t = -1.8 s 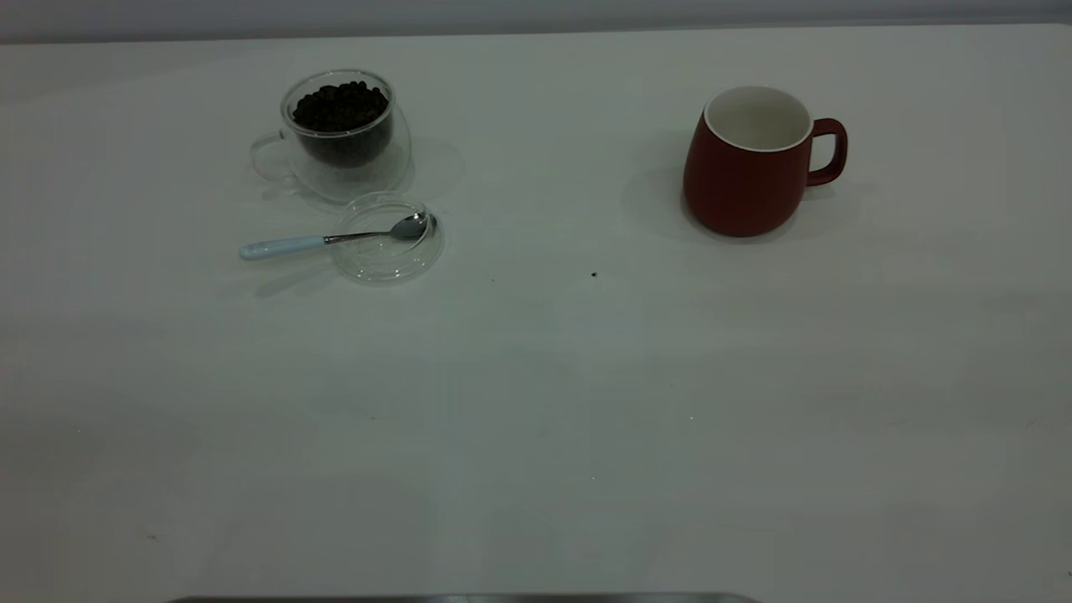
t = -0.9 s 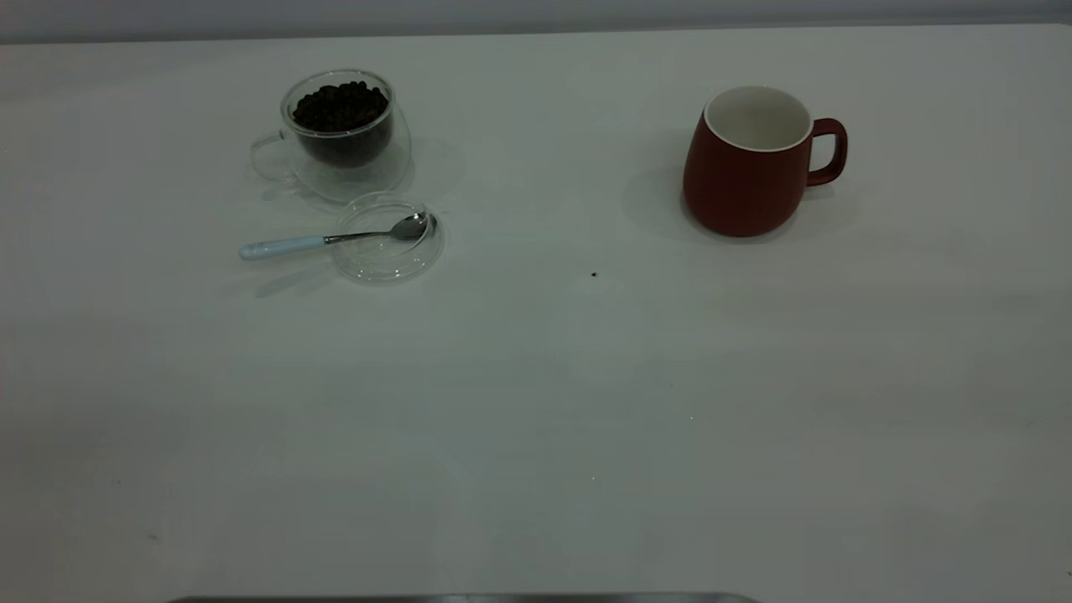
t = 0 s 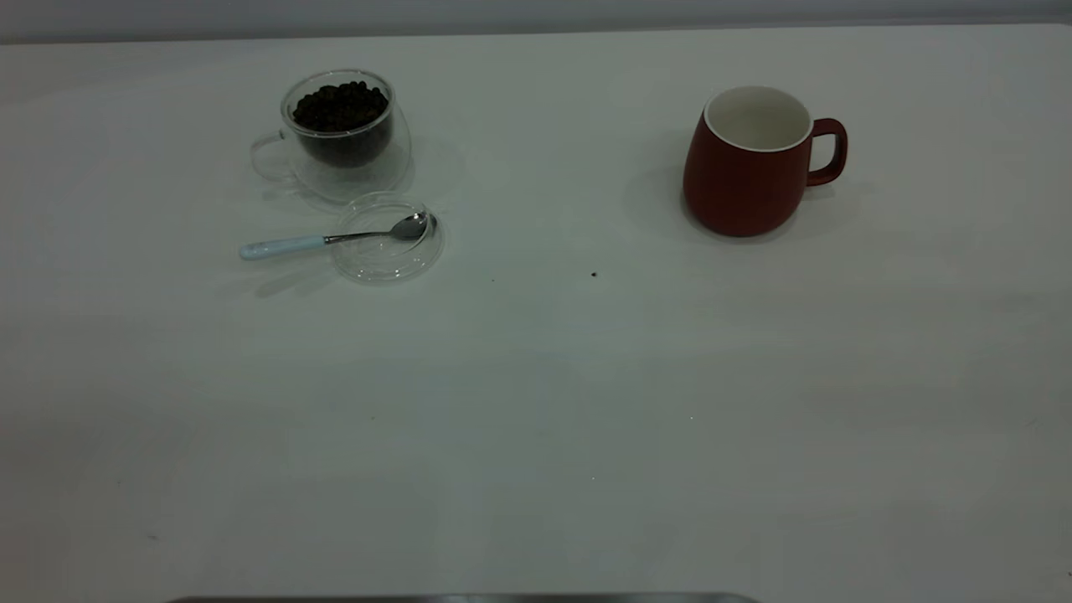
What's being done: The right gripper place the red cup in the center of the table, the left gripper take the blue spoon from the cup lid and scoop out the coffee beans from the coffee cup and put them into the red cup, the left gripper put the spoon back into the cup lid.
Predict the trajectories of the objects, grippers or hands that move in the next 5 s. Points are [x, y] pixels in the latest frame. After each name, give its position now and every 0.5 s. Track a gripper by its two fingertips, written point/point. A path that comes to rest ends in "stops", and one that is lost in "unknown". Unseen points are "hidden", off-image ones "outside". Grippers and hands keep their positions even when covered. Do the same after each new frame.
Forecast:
red cup: [755, 161] [755, 161] [755, 161] [755, 161] [755, 161] [755, 161] [755, 161] [727, 159] [649, 158] [612, 156] [602, 154]
robot's right gripper: outside outside outside outside outside [994, 17]/[1070, 28] [904, 90]/[956, 116] [788, 134]/[836, 158] [681, 159]/[731, 179] [645, 170]/[696, 187] [620, 185]/[671, 196]

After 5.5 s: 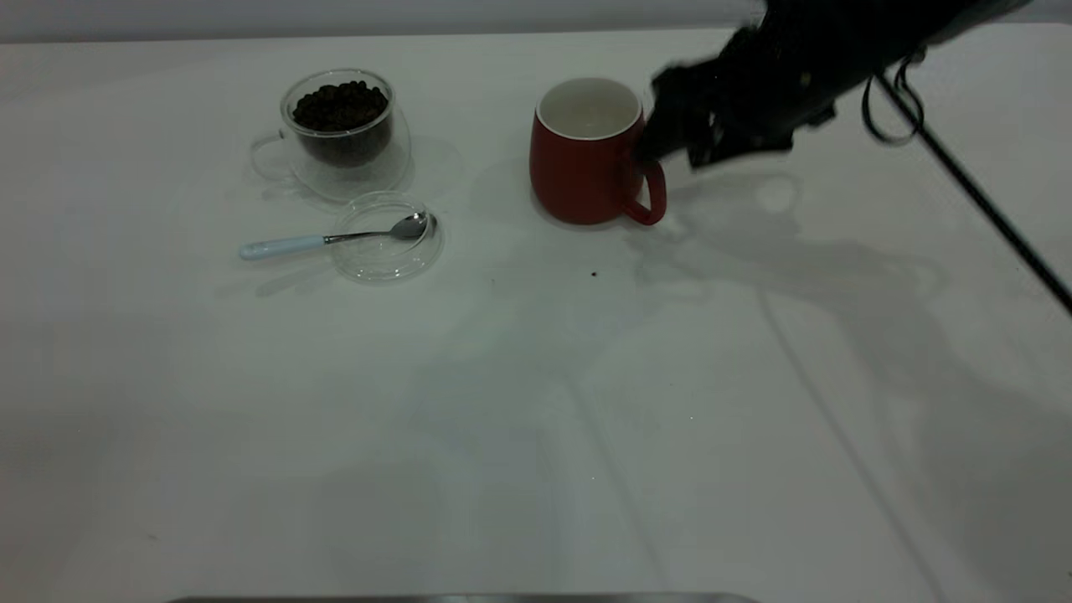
red cup: [593, 152] [584, 157] [575, 161] [559, 169] [552, 174] stops
robot's right gripper: [642, 139]/[694, 148] [626, 97]/[675, 107] [586, 106]/[634, 120] [560, 128]/[608, 137] outside outside outside outside outside outside outside

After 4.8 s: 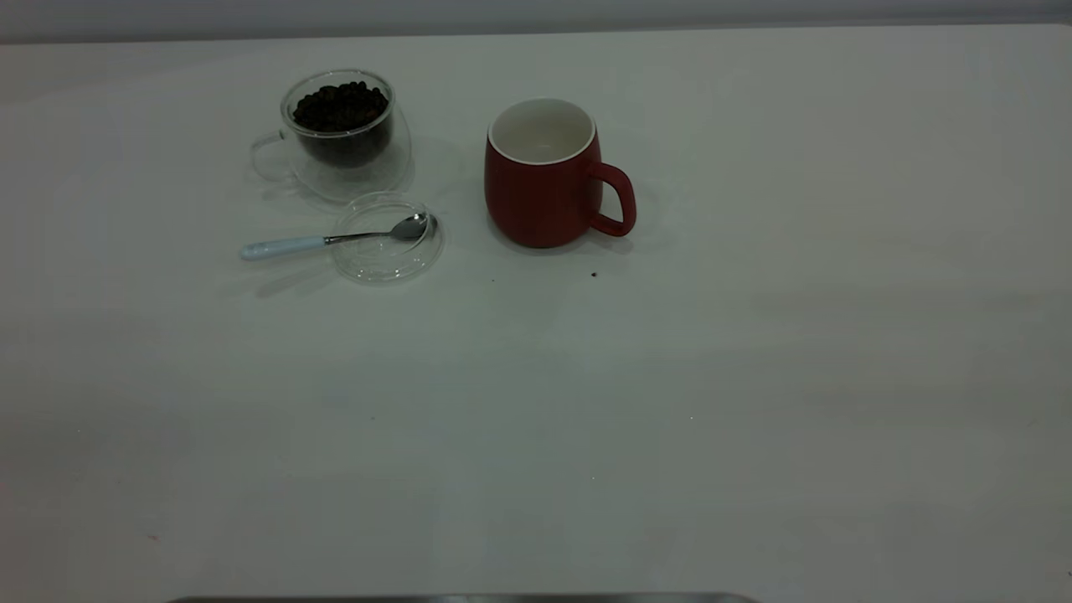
robot's left gripper: outside outside outside outside outside [26, 204]/[95, 170] [179, 236]/[226, 206] [187, 266]/[233, 240] [213, 244]/[254, 211] [84, 189]/[121, 143] [190, 255]/[220, 211]

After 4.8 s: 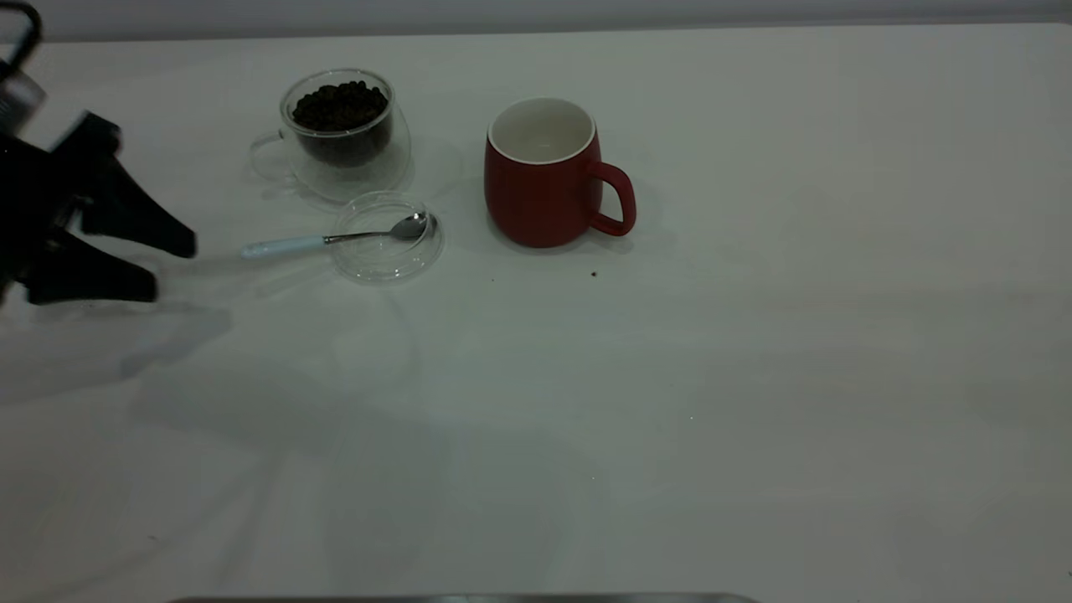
blue-handled spoon: [335, 238] [335, 238] [335, 238] [335, 238] [335, 238] [335, 238] [335, 238] [348, 227] [307, 175] [246, 81] [225, 69]
robot's left gripper: [151, 285]/[190, 242] [198, 255]/[226, 211] [226, 262]/[256, 219] [233, 261]/[264, 218] [246, 296]/[276, 253] [251, 280]/[278, 240] [254, 263]/[277, 228] [267, 244]/[275, 232] [217, 217]/[222, 204] [143, 41]/[146, 25] [136, 74]/[141, 60]

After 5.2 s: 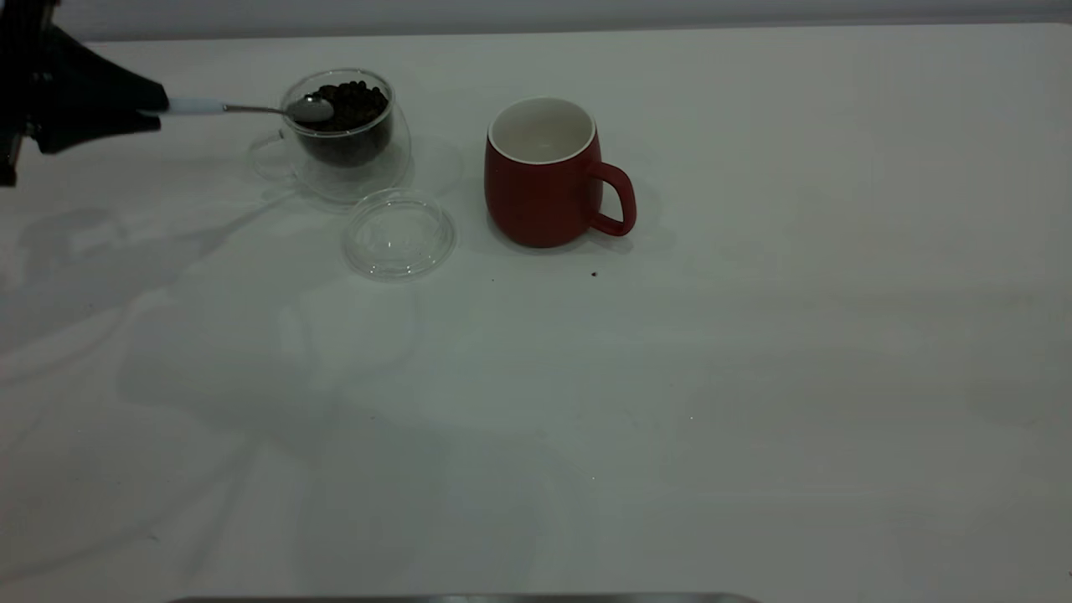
blue-handled spoon: [236, 109] [259, 125] [280, 126] [272, 120] [264, 116] [277, 77] [330, 92] [402, 119] [439, 131] [459, 134] [456, 135]
robot's left gripper: [151, 112]/[156, 100] [175, 143]/[179, 130] [213, 148]/[217, 135] [196, 131]/[199, 117] [183, 136]/[184, 122] [188, 104]/[188, 89] [235, 110]/[234, 94] [326, 131]/[328, 117] [376, 139]/[381, 126] [386, 147]/[392, 137] [381, 152]/[387, 149]

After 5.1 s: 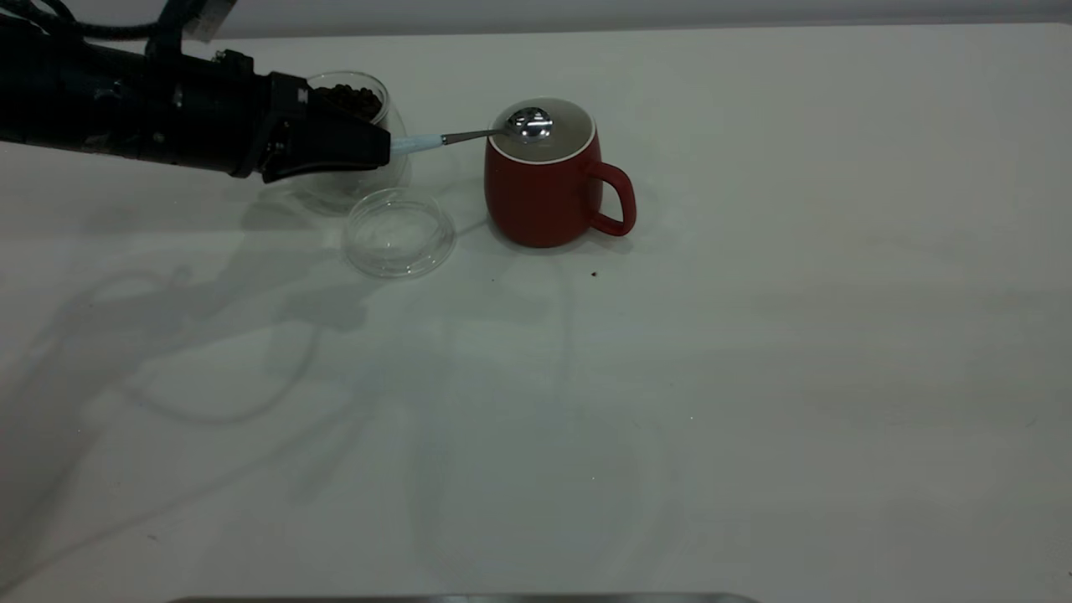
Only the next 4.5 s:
blue-handled spoon: [456, 136] [373, 104] [290, 72] [294, 176] [325, 223] [341, 221] [349, 234] [355, 239] stops
robot's left gripper: [380, 153]/[387, 150] [351, 72]/[356, 64] [179, 93]/[182, 79] [203, 230]/[208, 218] [251, 244]/[254, 231] [266, 241]/[269, 228] [267, 270]/[277, 230] [266, 297]/[280, 248] [112, 248]/[104, 187] outside

